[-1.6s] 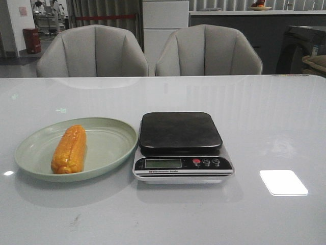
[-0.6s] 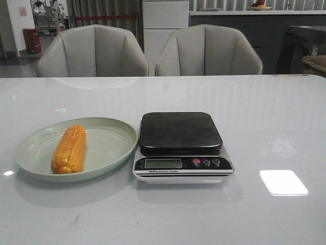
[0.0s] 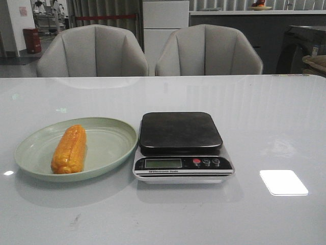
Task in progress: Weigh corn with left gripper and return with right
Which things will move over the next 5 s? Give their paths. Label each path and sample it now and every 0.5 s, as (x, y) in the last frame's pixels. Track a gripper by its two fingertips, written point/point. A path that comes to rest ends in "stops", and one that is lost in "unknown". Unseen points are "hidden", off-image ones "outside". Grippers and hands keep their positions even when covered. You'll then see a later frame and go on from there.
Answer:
orange corn cob: (69, 150) (69, 150) (69, 150) (69, 150) (73, 147) (87, 137) (127, 130) (167, 124) stops
robot's left gripper: outside outside outside (12, 94)/(47, 95) (49, 146)/(81, 147) (85, 150)/(101, 150) (154, 118)/(171, 116) (166, 130)/(192, 124) (163, 108)/(192, 101) (82, 40)/(115, 32) outside

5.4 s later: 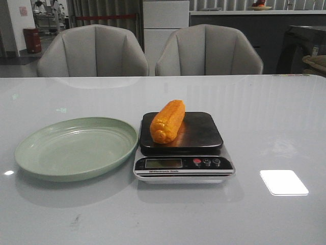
orange corn cob: (167, 121) (167, 121) (167, 121) (167, 121) (167, 121) (167, 121) (160, 120) (113, 111) (88, 133) (79, 148) (77, 148)
robot's right gripper: outside outside outside outside (196, 36)/(243, 47) (139, 91)/(180, 101) (141, 132)/(175, 138) (107, 119)/(136, 124) (55, 149)/(87, 155) (67, 124)/(109, 128) (168, 14)/(208, 18)

